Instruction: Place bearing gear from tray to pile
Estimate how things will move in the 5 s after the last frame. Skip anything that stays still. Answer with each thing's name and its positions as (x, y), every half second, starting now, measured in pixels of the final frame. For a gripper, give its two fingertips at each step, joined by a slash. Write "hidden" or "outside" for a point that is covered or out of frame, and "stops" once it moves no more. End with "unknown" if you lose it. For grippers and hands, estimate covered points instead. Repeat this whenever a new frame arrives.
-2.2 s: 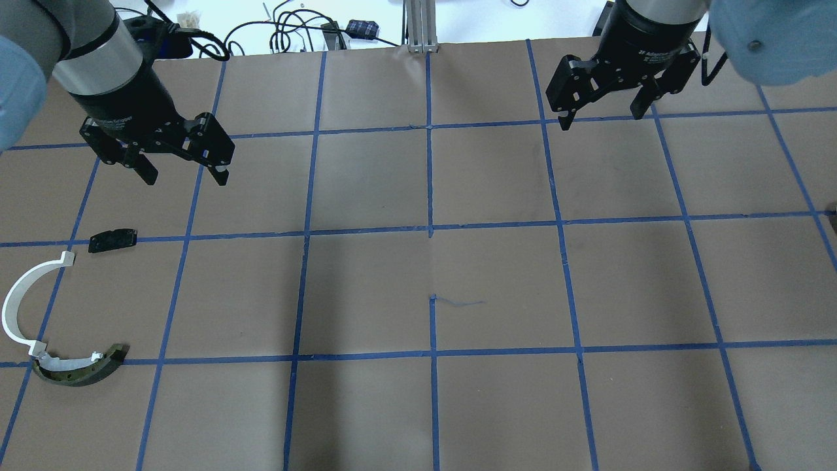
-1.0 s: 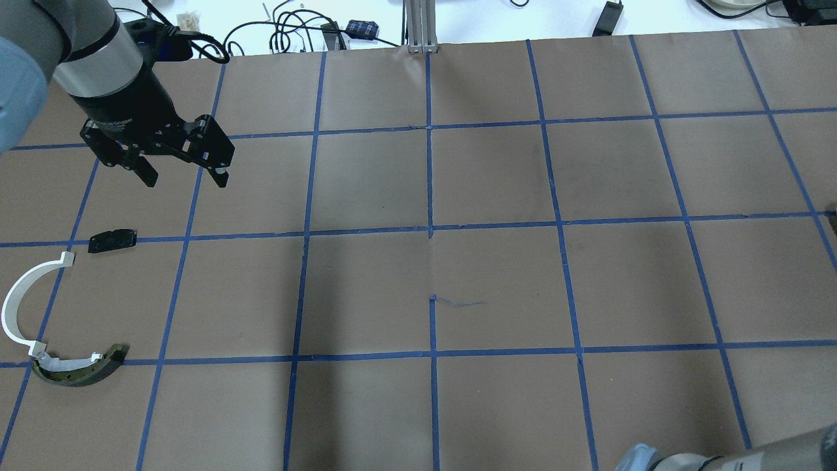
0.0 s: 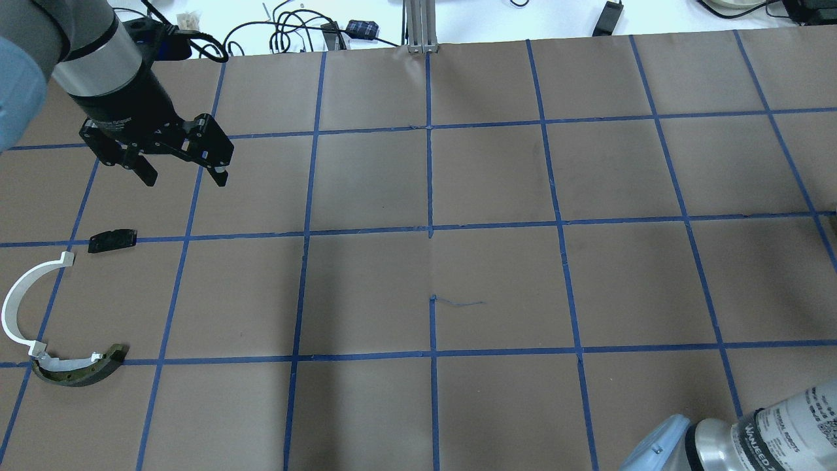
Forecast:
small black bearing gear: hidden hidden hidden hidden hidden (736, 154) (527, 191) (438, 230) (403, 261) (434, 251) (439, 251)
robot's left gripper: (158, 181)/(223, 181) (158, 181)/(223, 181) (158, 181)/(222, 182) (158, 182)/(222, 182) (155, 182)/(220, 182) (154, 181)/(219, 182) (154, 181)/(219, 182) (155, 181)/(220, 182) (154, 181)/(218, 182) (162, 184)/(225, 183) (227, 190)/(288, 191)
robot's right gripper: outside outside outside outside outside (742, 150)/(756, 149) (518, 184)/(532, 185) (402, 247)/(415, 248) (393, 268)/(416, 268) (464, 207)/(513, 202) (613, 174)/(660, 162)

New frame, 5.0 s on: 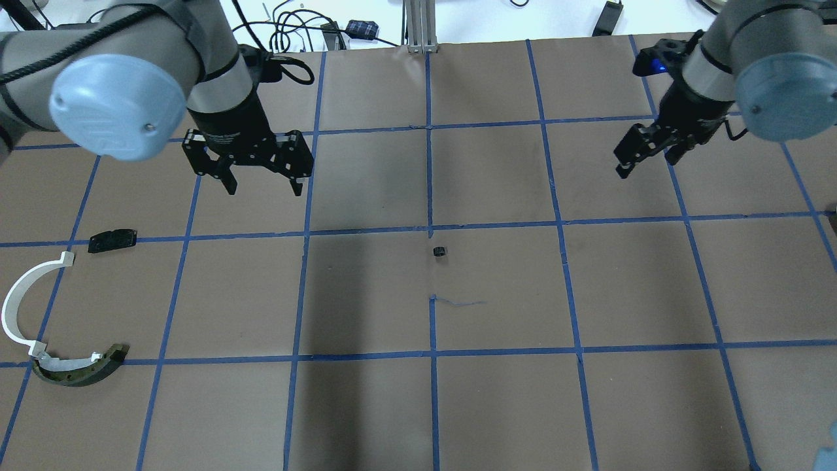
small black bearing gear: (439, 251) (443, 250) (445, 250) (445, 250) (445, 250) (445, 250) (445, 250) hidden hidden hidden (104, 230)
robot's left gripper: (237, 191)/(297, 192) (346, 213)/(397, 218) (397, 232)/(445, 240) (420, 244)/(465, 255) (427, 242)/(468, 253) (436, 248)/(457, 254) (440, 247)/(452, 250) (400, 207)/(413, 211) (275, 161)/(288, 164) (153, 186)/(166, 188) (70, 250)/(82, 251)
robot's right gripper: (627, 173)/(674, 160) (797, 193)/(822, 161) outside outside outside outside outside outside outside outside outside

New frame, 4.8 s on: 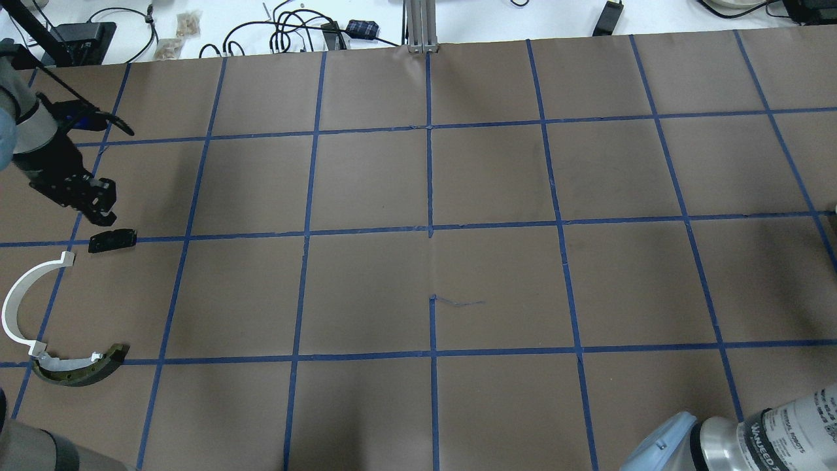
small black bearing gear: (105, 220) (102, 241) (100, 263) (98, 278) (99, 276) (99, 276) (99, 276) (99, 276) (99, 276) (99, 276) hidden
small black bearing gear: hidden hidden hidden (710, 166) (527, 165) (409, 229) (396, 259) (401, 257) (406, 255) stops
robot's left gripper: (102, 218)/(115, 220) (59, 276)/(70, 277) (60, 285)/(72, 285) (47, 285)/(76, 286) (48, 267)/(90, 269) (85, 215)/(131, 219) (97, 205)/(143, 209) (134, 194)/(181, 199) (241, 185)/(289, 185) (330, 203)/(379, 198) (372, 228)/(418, 219)
robot's right gripper: outside outside outside (714, 147)/(717, 138) (529, 161)/(539, 154) (405, 237)/(417, 234) (390, 260)/(407, 257) (414, 207)/(462, 201) (529, 138)/(584, 131) (586, 123)/(657, 113) (610, 129)/(684, 116)

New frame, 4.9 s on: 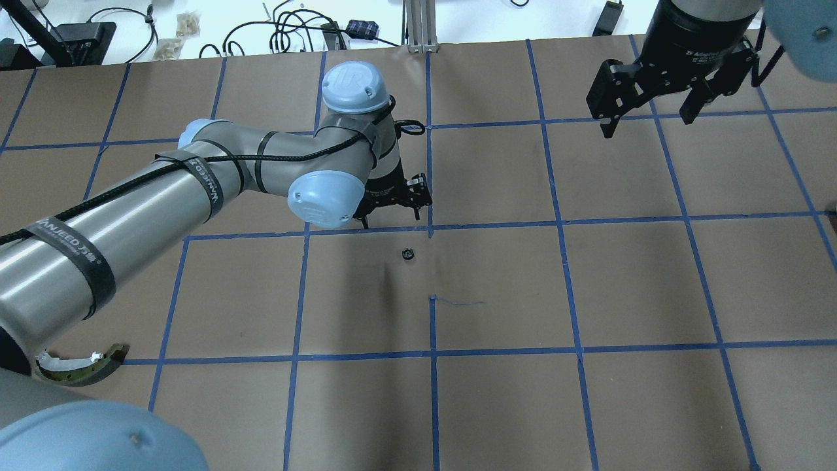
small black bearing gear: (408, 254) (408, 254) (408, 254) (406, 253) (377, 245) (250, 223) (146, 218) (100, 257) (106, 266) stops
robot's left gripper: (367, 224)/(414, 216) (383, 243)/(427, 235) (388, 251)/(424, 246) (396, 260)/(411, 258) (387, 247)/(399, 245) (266, 205)/(279, 205) (127, 223)/(140, 224) (92, 263)/(104, 262) (100, 268)/(112, 268) stops
robot's right gripper: (609, 133)/(684, 119) (602, 127)/(675, 115) (589, 130)/(660, 120) (588, 131)/(658, 121) (584, 132)/(653, 123) (582, 121)/(652, 112) stops

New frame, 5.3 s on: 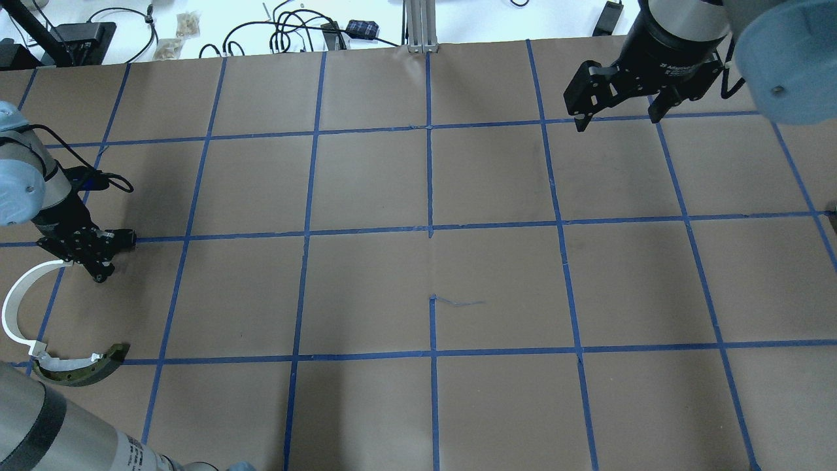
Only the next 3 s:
robot's left gripper: (98, 273)/(110, 273) (91, 273)/(110, 272) (82, 264)/(114, 264) (74, 202)/(125, 199) (102, 149)/(164, 151) (134, 158)/(199, 157) (173, 177)/(238, 177)

